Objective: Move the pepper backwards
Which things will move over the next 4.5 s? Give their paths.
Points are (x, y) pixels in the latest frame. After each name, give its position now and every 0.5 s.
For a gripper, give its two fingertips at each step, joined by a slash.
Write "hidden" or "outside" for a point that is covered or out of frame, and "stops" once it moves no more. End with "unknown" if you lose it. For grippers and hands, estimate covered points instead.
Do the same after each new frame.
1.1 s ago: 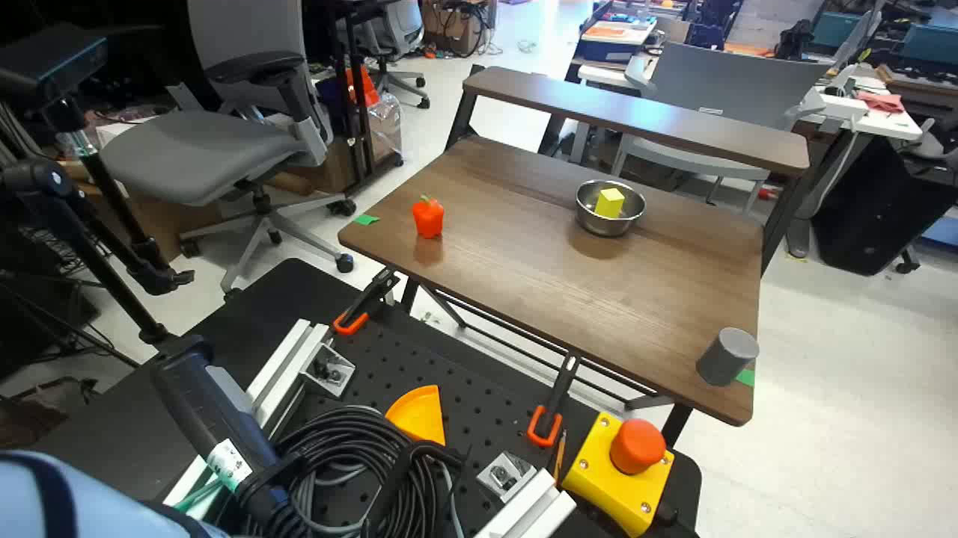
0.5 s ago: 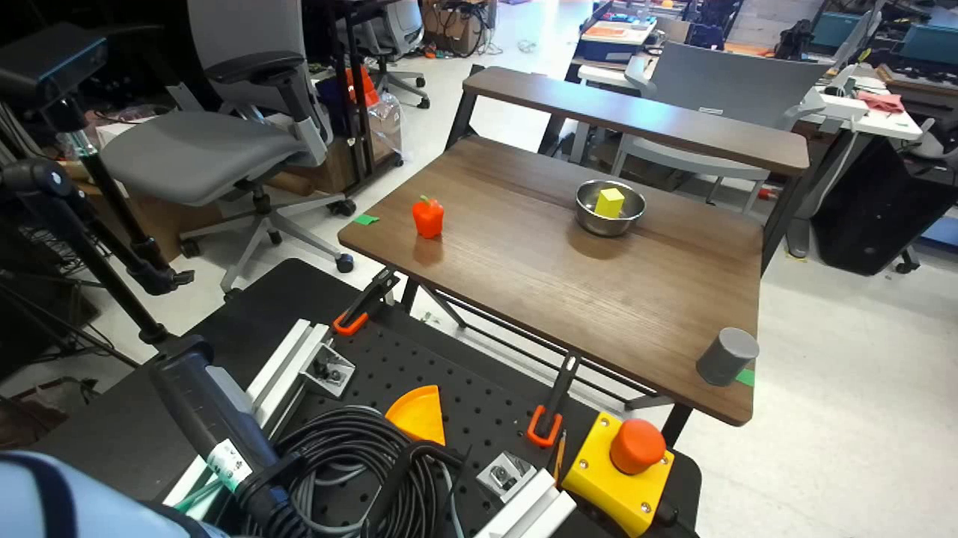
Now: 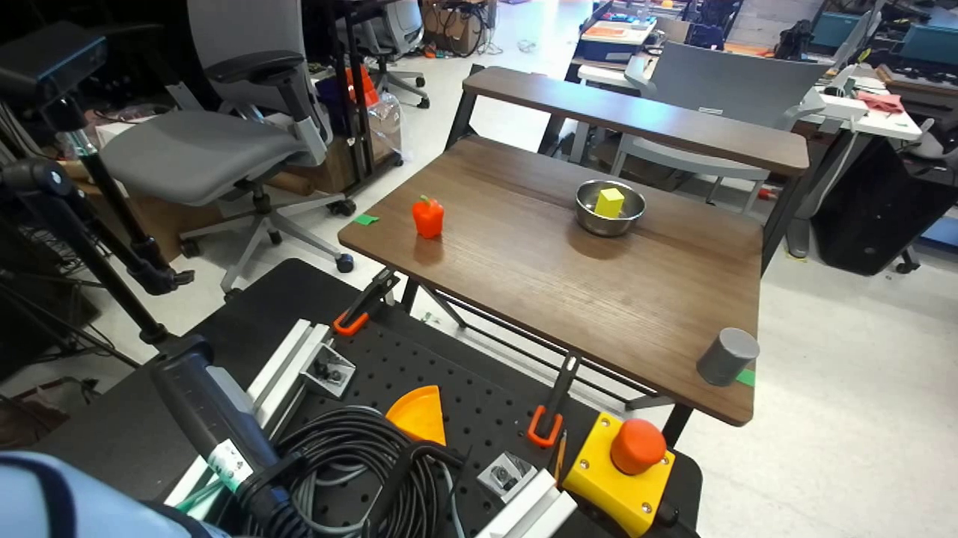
red bell pepper: (428, 218) (428, 218) (428, 218) (428, 218) (428, 218) (431, 209) (452, 173) (495, 161) (503, 175) (501, 178)
gripper: outside (443, 76)/(387, 61) (432, 138)/(387, 126) (443, 192)/(403, 179) (450, 224)/(415, 213) (435, 225)/(417, 220) (458, 182)/(440, 176) (505, 174)/(490, 166) (504, 191)/(491, 183) (499, 181)/(474, 167)

